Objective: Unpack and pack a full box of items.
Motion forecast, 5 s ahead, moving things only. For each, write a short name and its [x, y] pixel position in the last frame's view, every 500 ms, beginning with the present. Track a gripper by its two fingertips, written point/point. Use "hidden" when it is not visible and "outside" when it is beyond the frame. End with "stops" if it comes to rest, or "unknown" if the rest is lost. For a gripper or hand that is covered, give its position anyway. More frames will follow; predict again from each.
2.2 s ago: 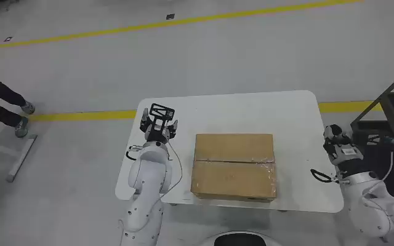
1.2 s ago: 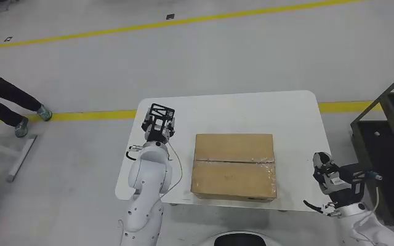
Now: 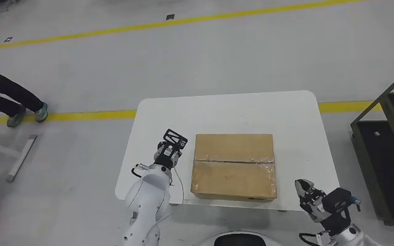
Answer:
brown cardboard box: [234, 167] [234, 166] [235, 166] [236, 160] [231, 151] [230, 151] [229, 150] [228, 150] stops
strip of clear tape: [234, 162] [234, 162] [235, 162] [235, 154] [231, 145] [230, 144] [229, 144] [228, 143] stops
robot's left gripper: [176, 137]/[176, 137] [162, 130]/[185, 143] [156, 129]/[189, 148] [156, 129]/[189, 148] [156, 129]/[189, 148] [156, 129]/[189, 148] [156, 129]/[189, 148] [156, 129]/[189, 148] [177, 120]/[208, 144] [219, 119]/[245, 152] [220, 115]/[247, 147]
robot's right gripper: [295, 180]/[295, 180] [273, 211]/[274, 210] [261, 200]/[261, 200] [242, 191]/[242, 191] [227, 181]/[227, 181] [257, 160]/[257, 160] [288, 152]/[288, 152] [263, 152]/[263, 152] [299, 149]/[300, 149] [319, 153]/[319, 153] [317, 153]/[317, 153]

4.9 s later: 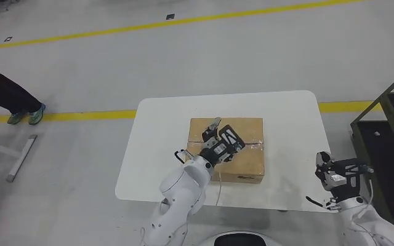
strip of clear tape: [225, 143] [225, 143] [225, 143] [225, 143] [224, 143] [213, 138] [188, 133] [171, 134] [160, 136] [160, 141] [171, 150]
robot's left gripper: [214, 117]/[241, 149] [253, 122]/[271, 159] [245, 128]/[261, 158] [245, 130]/[255, 150] [247, 138]/[248, 138] [235, 127]/[235, 127] [190, 115]/[190, 115] [148, 110]/[148, 110] [128, 116]/[129, 116] [106, 119]/[135, 125] [124, 114]/[160, 128]
robot's right gripper: [317, 153]/[318, 153] [319, 153]/[319, 153] [322, 153]/[323, 153] [321, 153]/[322, 153] [319, 153]/[320, 153] [310, 148]/[310, 148] [273, 150]/[273, 150] [260, 153]/[260, 153] [259, 154]/[259, 154] [260, 155]/[260, 155] [269, 151]/[269, 150]

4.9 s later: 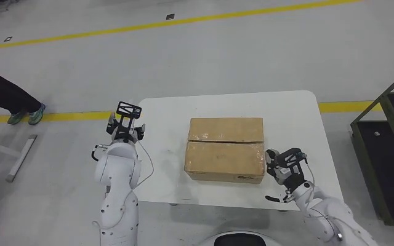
brown cardboard box: [225, 150] [225, 150] [225, 150] [225, 150] [229, 156] [233, 163] [236, 167] [236, 160] stops
strip of clear tape: [171, 149] [172, 151] [172, 152] [172, 152] [174, 154] [177, 157] [179, 160] [179, 160] [179, 160] [179, 160] hidden
robot's left gripper: [108, 116]/[146, 127] [196, 114]/[222, 141] [212, 118]/[230, 147] [211, 113]/[225, 142] [222, 125]/[223, 128] [230, 136]/[230, 136] [225, 120]/[237, 141] [219, 93]/[235, 124] [219, 95]/[231, 124] [217, 96]/[230, 125] [212, 105]/[235, 134]
robot's right gripper: [264, 152]/[265, 152] [298, 147]/[298, 147] [312, 152]/[312, 152] [314, 151]/[314, 151] [311, 152]/[311, 152] [311, 154]/[312, 154] [312, 155]/[312, 155] [322, 154]/[322, 154] [324, 156]/[324, 156] [323, 157]/[323, 157] [313, 154]/[313, 154]

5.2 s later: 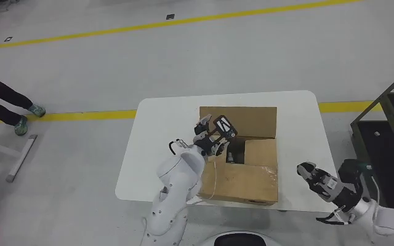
brown cardboard box: [236, 157] [236, 157] [236, 157] [237, 158] [237, 159] [237, 159] [235, 153] [235, 146] [237, 148] stops
robot's left gripper: [204, 114]/[229, 145] [193, 129]/[217, 161] [193, 129]/[217, 161] [193, 129]/[217, 161] [193, 129]/[217, 161] [193, 129]/[217, 161] [193, 129]/[217, 161] [193, 127]/[219, 158] [206, 128]/[227, 163] [212, 135]/[228, 174] [215, 148]/[228, 189]
robot's right gripper: [297, 166]/[297, 166] [285, 180]/[285, 180] [282, 161]/[284, 158] [271, 165]/[275, 160] [268, 180]/[269, 176] [264, 195]/[266, 186] [263, 176]/[263, 176] [270, 161]/[270, 161] [269, 167]/[270, 166] [287, 181]/[300, 147] [266, 173]/[275, 153]

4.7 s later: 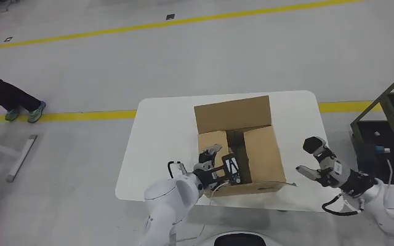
brown cardboard box: [238, 148] [238, 151] [240, 161] [239, 160] [234, 161] [230, 161] stops
robot's left gripper: [214, 142]/[228, 182] [211, 147]/[225, 187] [211, 147]/[225, 187] [211, 147]/[225, 187] [211, 147]/[225, 187] [211, 147]/[225, 187] [227, 140]/[242, 178] [227, 139]/[244, 176] [213, 143]/[229, 174] [208, 141]/[217, 166] [212, 153]/[212, 153]
robot's right gripper: [296, 159]/[301, 146] [256, 179]/[260, 171] [255, 190]/[255, 189] [270, 163]/[270, 163] [287, 160]/[287, 160] [269, 167]/[269, 167] [288, 160]/[288, 160] [290, 164]/[290, 164] [288, 165]/[289, 165] [287, 165]/[288, 165] [267, 160]/[267, 160]

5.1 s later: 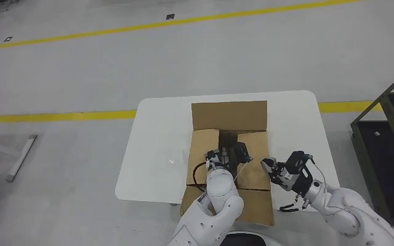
brown cardboard box: [228, 162] [225, 163] stops
robot's left gripper: [211, 152]/[211, 152] [196, 139]/[204, 153] [163, 124]/[182, 150] [148, 129]/[169, 153] [149, 133]/[169, 156] [171, 122]/[196, 147] [233, 151]/[256, 185] [241, 155]/[268, 183] [235, 153]/[260, 163] [229, 159]/[251, 163] [235, 162]/[256, 166]
robot's right gripper: [260, 162]/[260, 162] [257, 163]/[257, 162] [257, 161]/[257, 161] [258, 161]/[258, 161] [259, 161]/[259, 161] [279, 152]/[279, 152] [298, 159]/[299, 159] [293, 163]/[293, 163] [278, 169]/[278, 169] [270, 171]/[270, 171] [266, 171]/[266, 171]

